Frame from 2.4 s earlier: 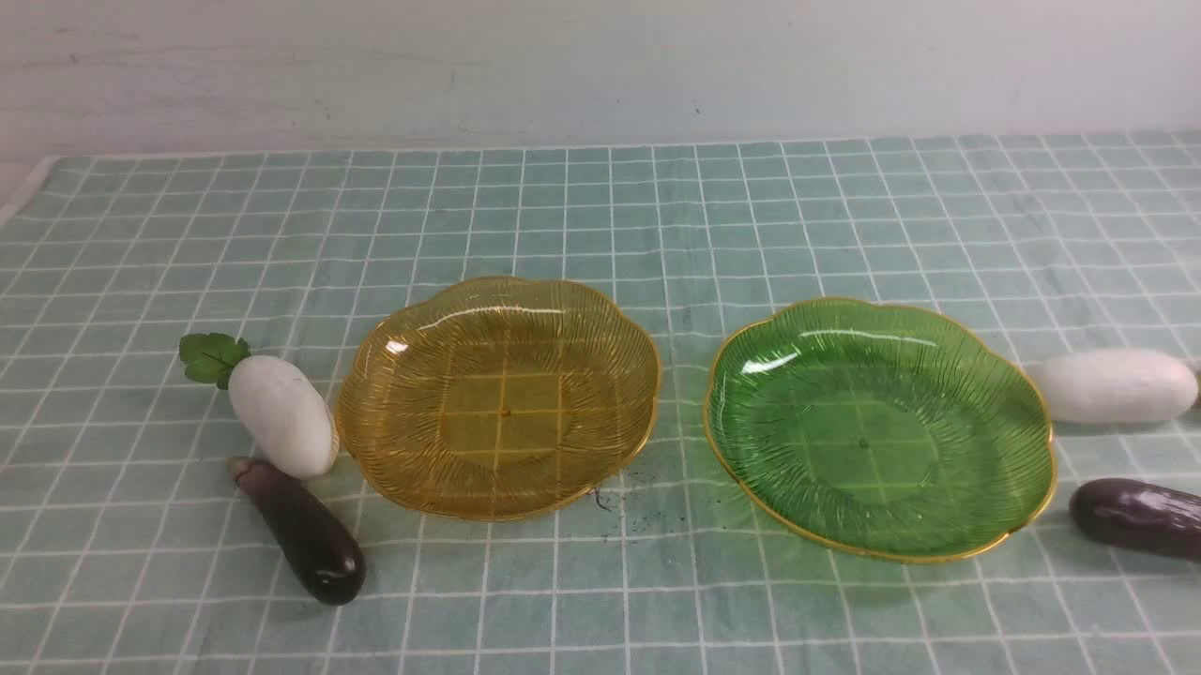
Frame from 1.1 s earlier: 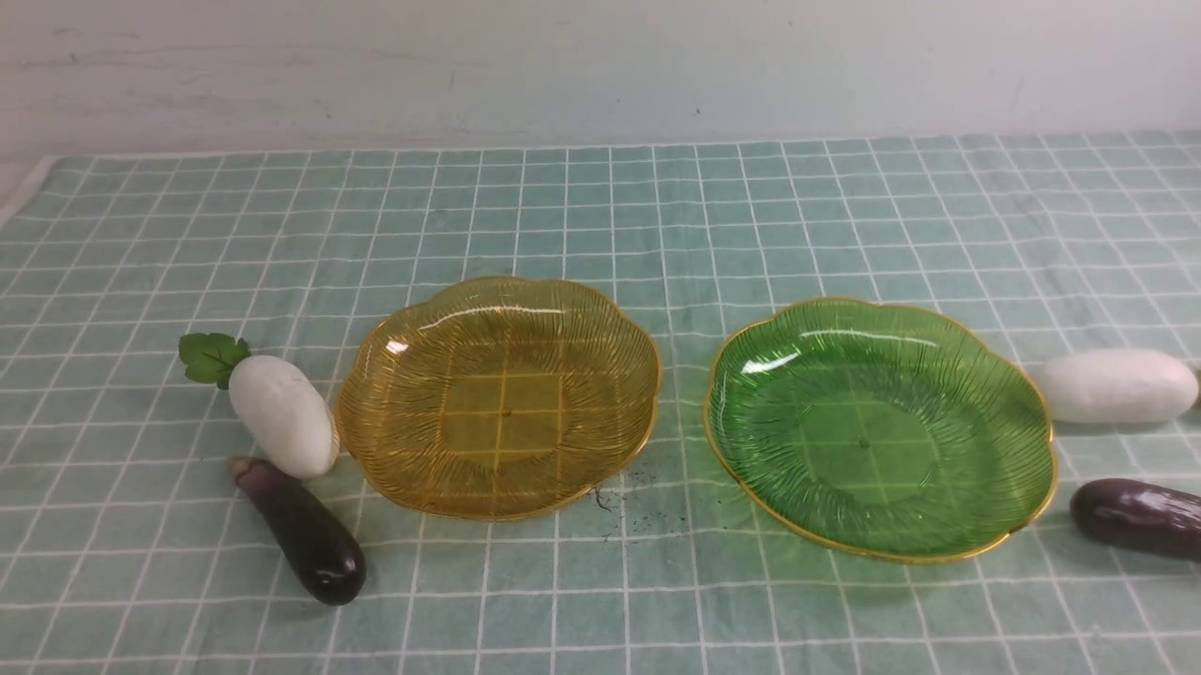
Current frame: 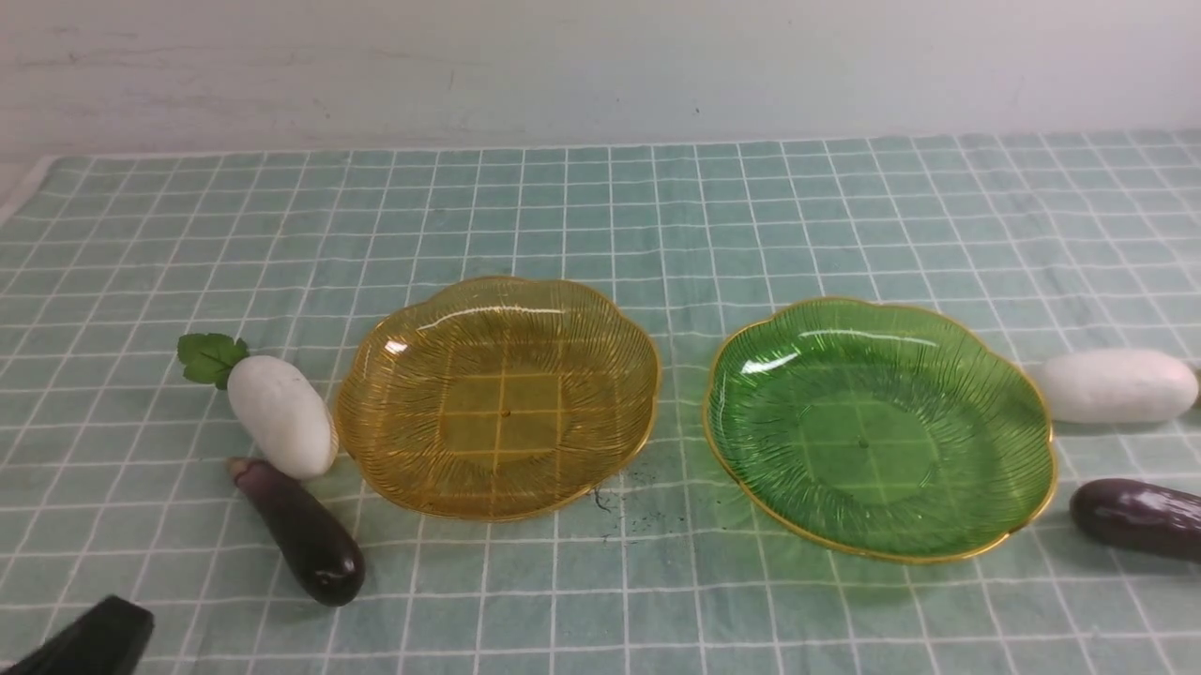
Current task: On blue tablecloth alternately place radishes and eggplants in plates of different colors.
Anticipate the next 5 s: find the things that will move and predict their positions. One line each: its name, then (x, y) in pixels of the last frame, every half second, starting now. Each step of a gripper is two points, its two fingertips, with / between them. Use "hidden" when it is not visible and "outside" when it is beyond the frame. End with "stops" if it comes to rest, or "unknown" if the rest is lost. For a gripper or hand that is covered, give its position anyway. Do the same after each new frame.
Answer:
purple eggplant: (1150, 519) (1150, 519) (1150, 519) (1150, 519) (1150, 519) hidden (1004, 341) (908, 376) (868, 399) (882, 409) (888, 412)
robot's left gripper: (113, 601)/(113, 601) (310, 666)/(310, 666) outside outside outside outside outside outside outside stops
robot's right gripper: outside (1165, 449)/(1170, 451) outside outside (1189, 506)/outside outside (1045, 268)/(1092, 281) (870, 328)/(940, 342) (1056, 251)/(1143, 307) (1080, 309)/(1143, 378) (1081, 303)/(1133, 371)

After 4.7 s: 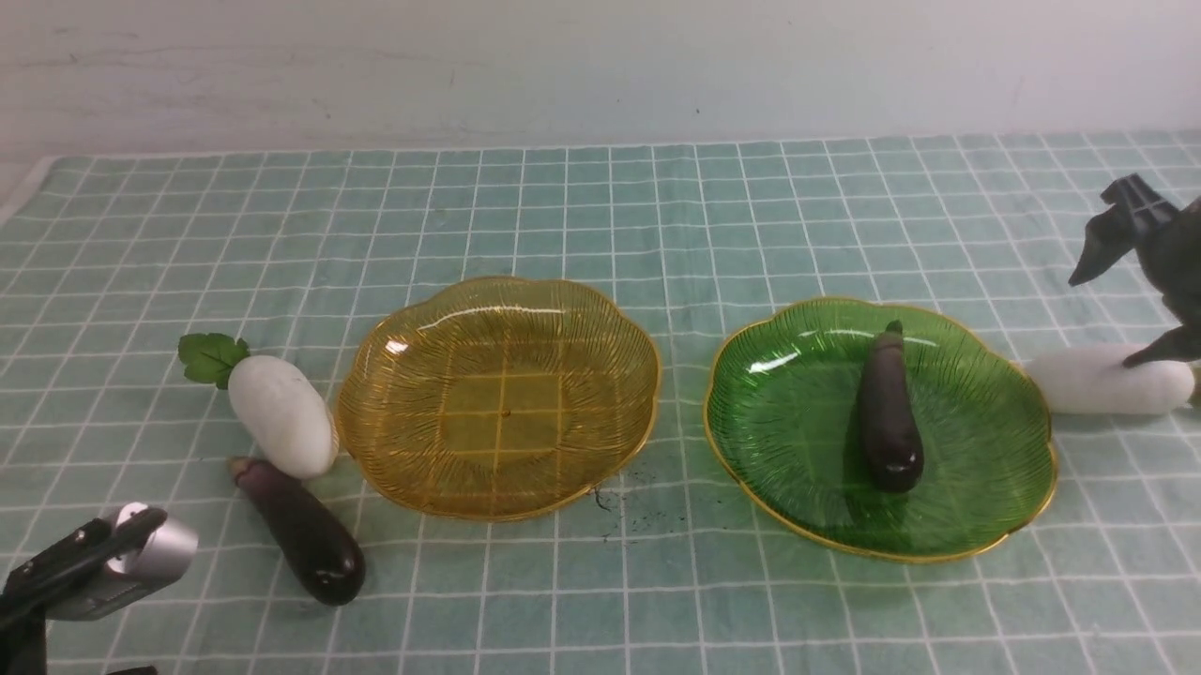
white radish with green leaves: (1117, 379) (1117, 379) (1122, 384) (1122, 384) (1127, 387) (1136, 397) (1143, 408) (1164, 173) (788, 150) (561, 358) (539, 392)
robot's left gripper: outside outside outside outside outside outside outside outside (307, 663)/(308, 663) (306, 658)/(306, 658) outside
robot's right gripper: (1082, 306)/(1137, 376) (1086, 302)/(1141, 364) (1109, 245)/(1168, 304) (1166, 309)/outside (1117, 360)/(1180, 417) (1122, 359)/(1184, 415) (1133, 406)/(1195, 444) (1151, 122)/outside (649, 136)/(704, 153) (511, 339)/(568, 328) (544, 340)/(603, 322)

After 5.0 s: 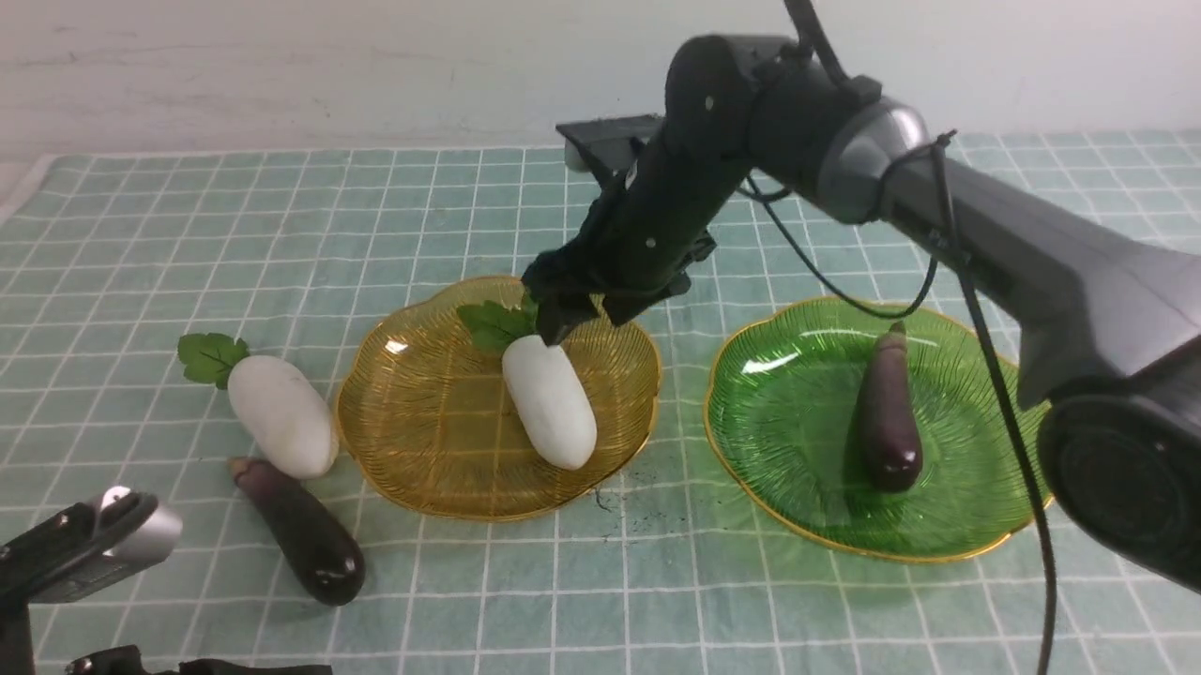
purple eggplant: (304, 533) (304, 533) (304, 533) (304, 533) (304, 533) (321, 499) (439, 426) (556, 353) (725, 337) (855, 401) (820, 446)
robot's left gripper: outside (211, 587)/(258, 570) (76, 552)/(139, 521) (210, 536)/(262, 506) (257, 569)/(305, 540) (297, 542)/(338, 513) (229, 590)/(282, 573) (394, 359)/(441, 340) (781, 378)/(829, 374) (833, 422)/(898, 423) (790, 302)/(837, 296)
robot's right gripper: (544, 340)/(603, 322) (634, 104)/(639, 103) (1111, 288)/(1111, 288) outside outside outside outside outside outside outside outside

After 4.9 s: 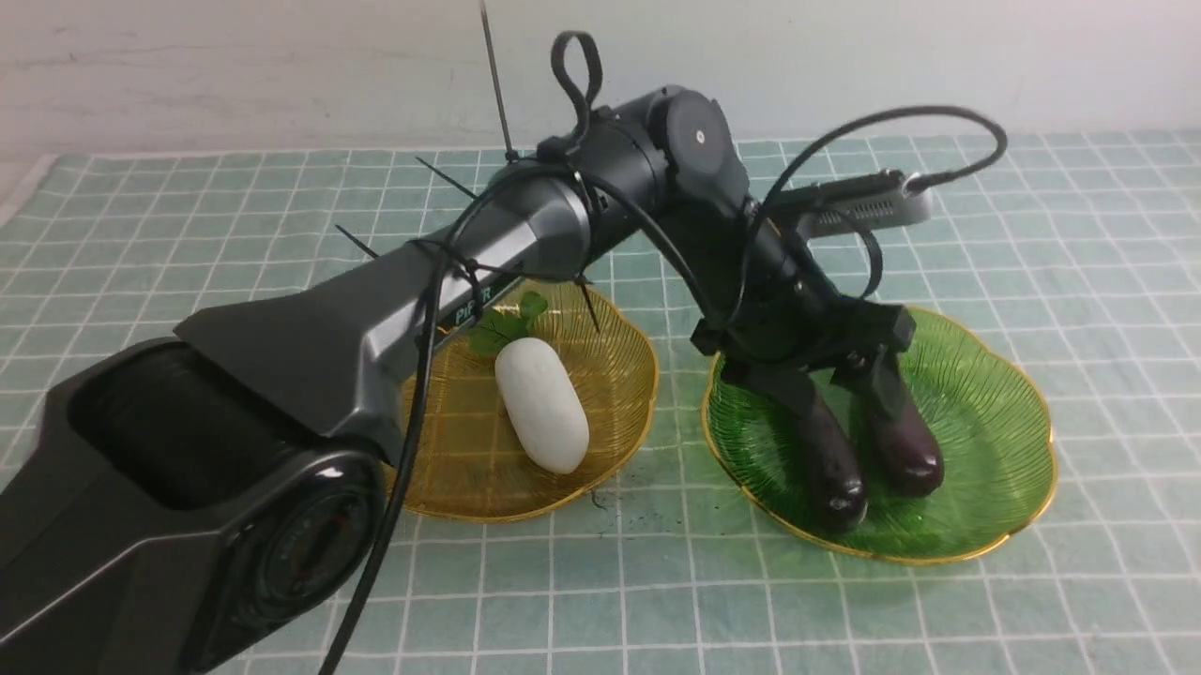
robot's left gripper: (811, 369)/(875, 368) (658, 103)/(659, 103) (419, 233)/(419, 233) (195, 364)/(196, 363) (194, 387)/(241, 365) (229, 422)/(292, 387) (246, 413)/(285, 391) (207, 330)/(207, 330) (208, 362)/(230, 353) (210, 398)/(271, 373) (238, 425)/(291, 400)

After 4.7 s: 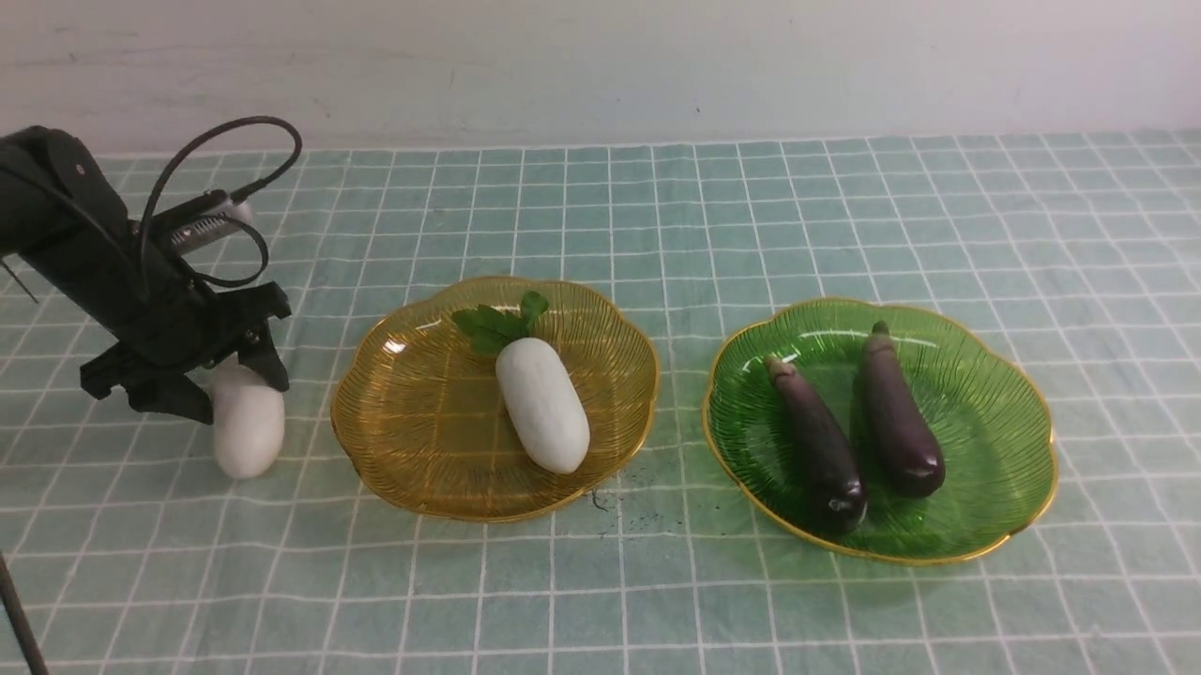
white radish with green leaves: (244, 407) (240, 364) (357, 341) (450, 377) (461, 401) stops
robot's left gripper: (220, 411)/(279, 385) (236, 428)/(290, 403) (346, 318)/(400, 298) (452, 371)/(509, 364) (443, 372)/(514, 363) (442, 385)/(507, 378) (477, 243)/(478, 243) (457, 109)/(457, 109) (451, 97)/(451, 97) (422, 107)/(422, 107) (431, 53)/(431, 53)

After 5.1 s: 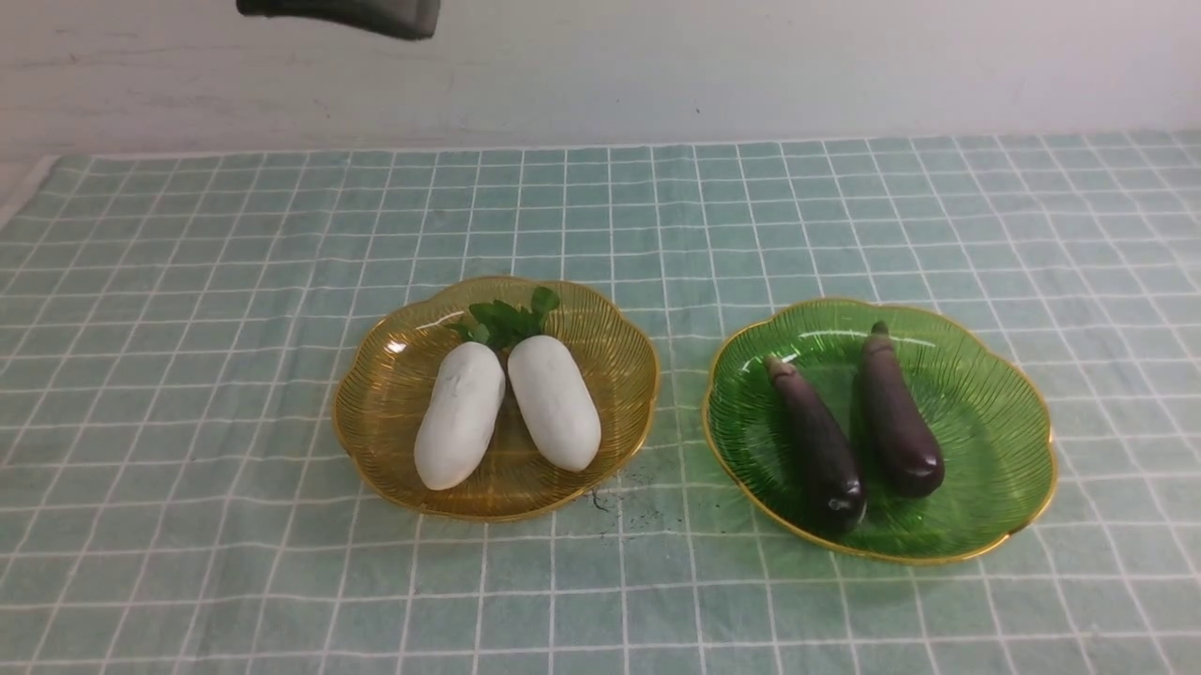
robot's left gripper: (419, 6)/(419, 6) outside (271, 144)/(271, 144) (33, 359)/(33, 359) (4, 571)/(4, 571) (79, 613)/(79, 613) (35, 585)/(35, 585) outside outside stops

